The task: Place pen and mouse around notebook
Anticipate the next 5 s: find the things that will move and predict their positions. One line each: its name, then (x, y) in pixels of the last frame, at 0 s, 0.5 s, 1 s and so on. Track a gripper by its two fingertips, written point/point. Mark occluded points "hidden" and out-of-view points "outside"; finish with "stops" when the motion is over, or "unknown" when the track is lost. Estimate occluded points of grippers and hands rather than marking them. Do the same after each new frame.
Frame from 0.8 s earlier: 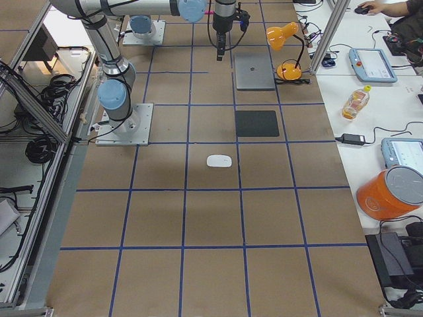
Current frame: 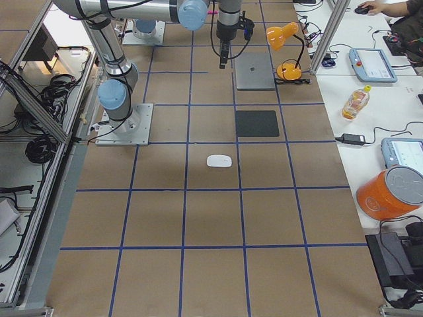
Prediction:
white computer mouse: (219, 160) (219, 160) (219, 160) (219, 160) (219, 160) (219, 160) (219, 160) (222, 159) (225, 158) (243, 142) (255, 129)
pink pen: (213, 12) (213, 12) (213, 12) (215, 14) (218, 16) (220, 18) (226, 29) (220, 47) (213, 66) (212, 71) (212, 72)
right gripper: (222, 69)/(222, 65) (229, 104)/(229, 99) (236, 139)/(236, 133) (234, 153)/(234, 146) (229, 161)/(230, 152) (225, 168)/(226, 158) (223, 171)/(224, 160) (227, 169)/(227, 159) (231, 166)/(231, 157) (248, 148)/(249, 140) (261, 135)/(261, 127)
left gripper: outside outside (213, 15)/(214, 11) (217, 16)/(217, 13) (221, 18)/(220, 14) (225, 19)/(224, 16) (231, 29)/(228, 26) (225, 45)/(221, 44) (217, 62)/(212, 61) (220, 64)/(210, 63) (223, 63)/(210, 62)

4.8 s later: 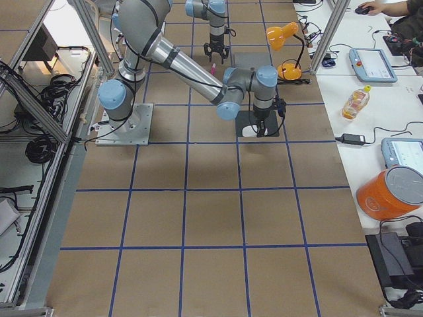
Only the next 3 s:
white computer mouse: (254, 131) (256, 126) (258, 121) stops
right gripper: (260, 137)/(260, 129) (262, 132)/(262, 124) (264, 127)/(264, 119) (265, 122)/(265, 114) (264, 115)/(264, 108) (254, 97)/(254, 92) (241, 79)/(241, 74)

